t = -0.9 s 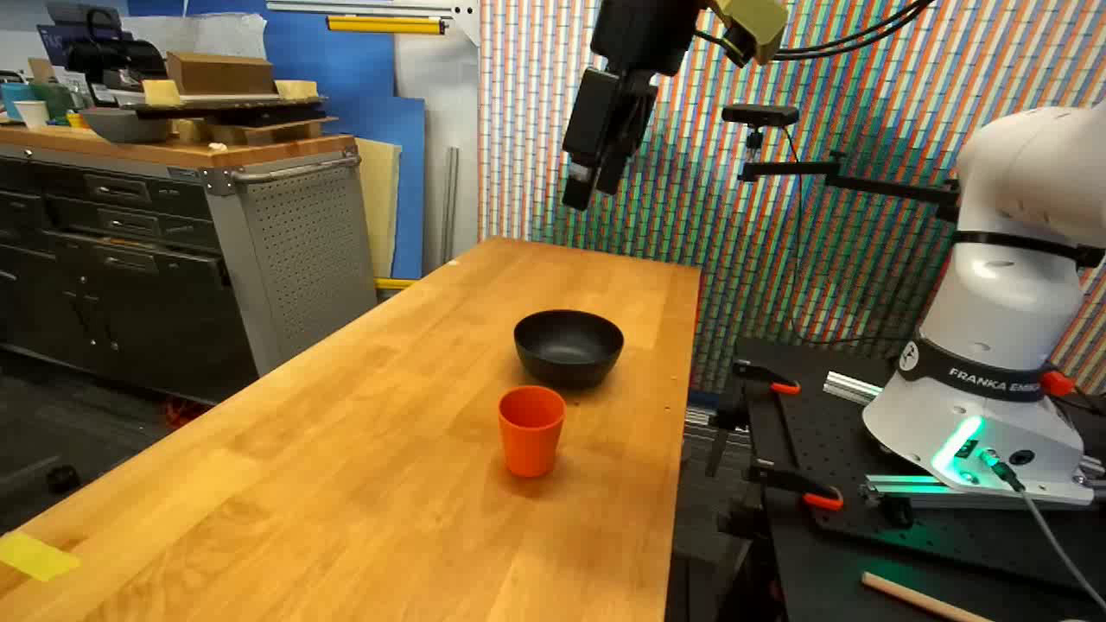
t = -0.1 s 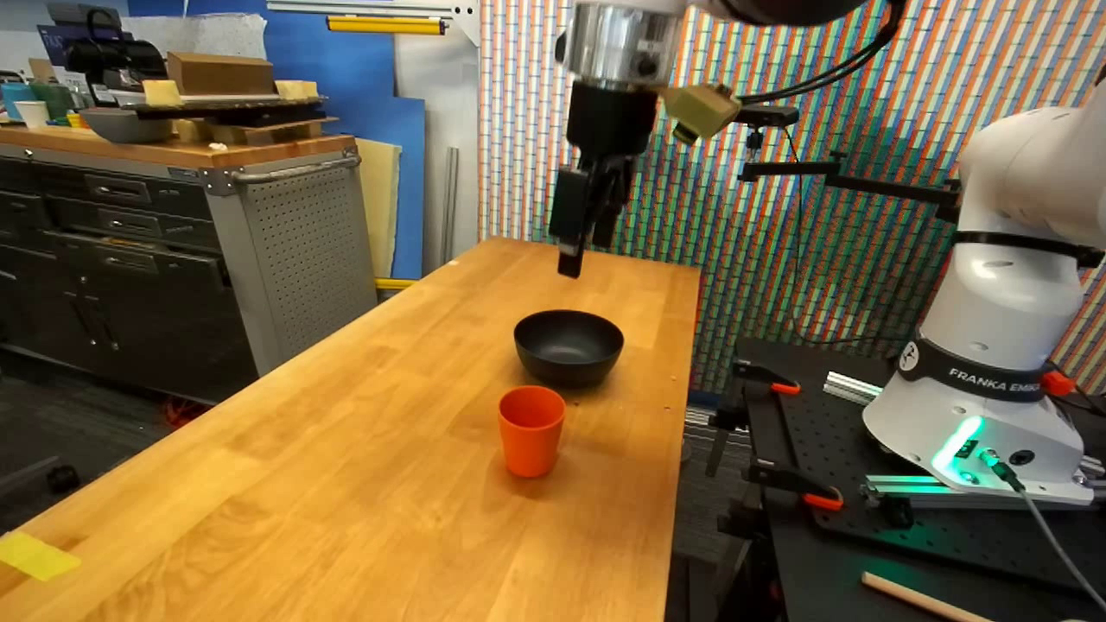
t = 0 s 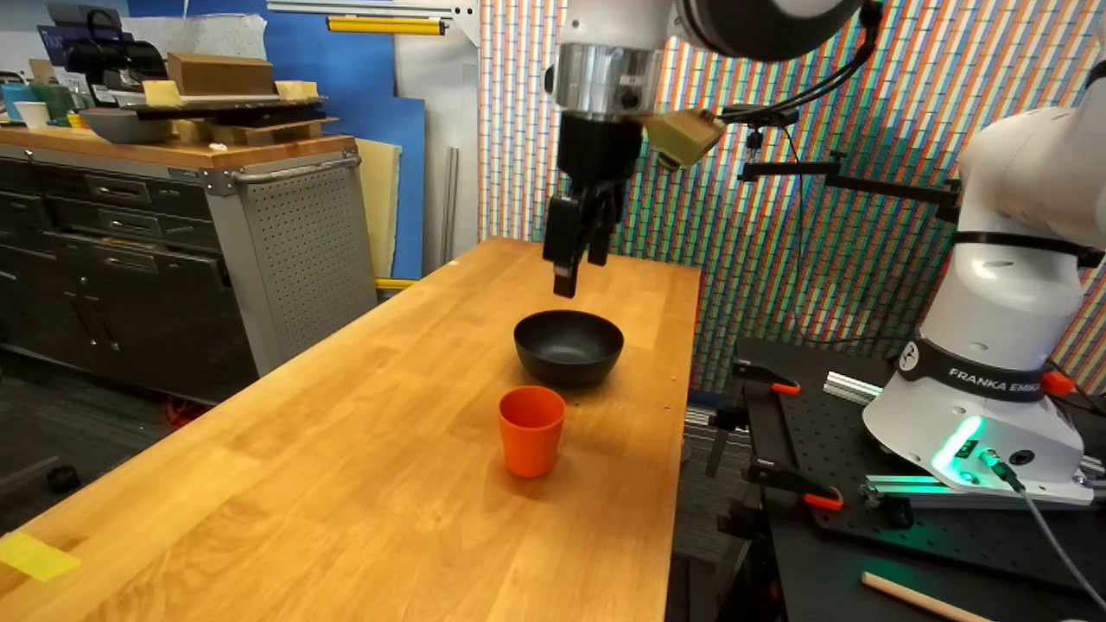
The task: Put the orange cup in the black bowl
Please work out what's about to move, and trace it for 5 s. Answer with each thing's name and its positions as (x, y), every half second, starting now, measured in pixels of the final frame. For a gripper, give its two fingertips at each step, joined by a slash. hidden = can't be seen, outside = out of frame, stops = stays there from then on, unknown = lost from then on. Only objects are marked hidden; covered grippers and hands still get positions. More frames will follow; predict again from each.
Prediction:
orange cup: (531, 430) (531, 430) (531, 430) (531, 430) (531, 430) (531, 430) (538, 421) (531, 416) (529, 391) (540, 342) (553, 299)
gripper: (595, 259)/(565, 289) (552, 331)/(518, 363) (531, 362)/(490, 391) (515, 355)/(470, 385) (551, 356)/(506, 385) (585, 365)/(539, 394) (583, 395)/(561, 409) (557, 398)/(549, 403) (534, 366)/(531, 367) (532, 305)/(529, 306) (574, 284)/(571, 284)

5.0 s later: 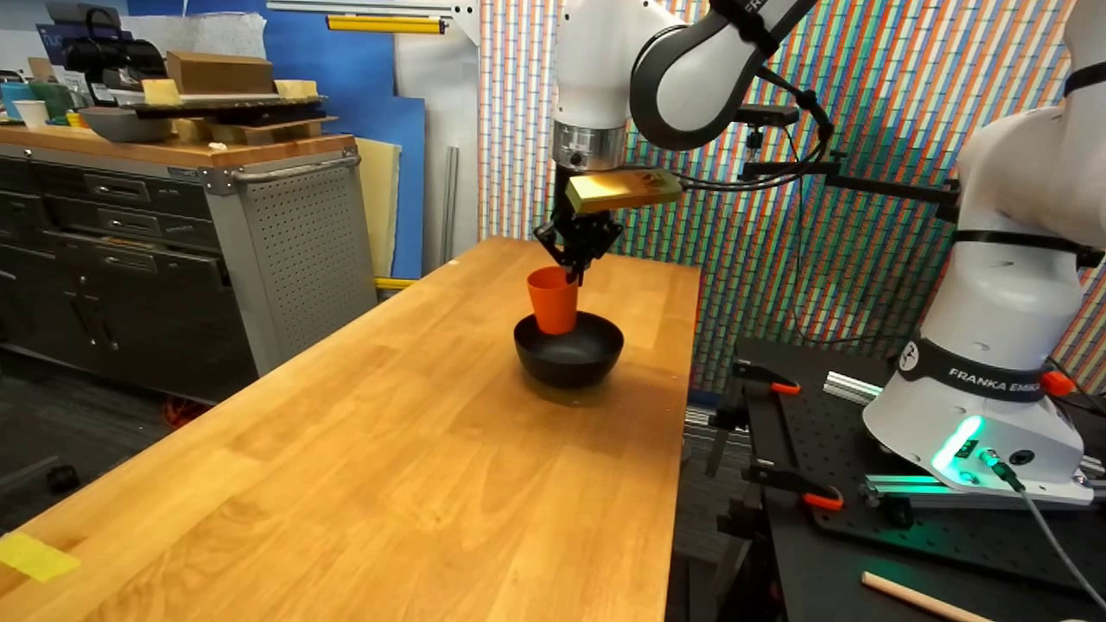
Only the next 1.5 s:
orange cup: (553, 299) (568, 317) (565, 337) (566, 338)
gripper: (574, 284)/(571, 284) (590, 303)/(587, 303) (590, 319)/(571, 320) (613, 254)/(570, 273)

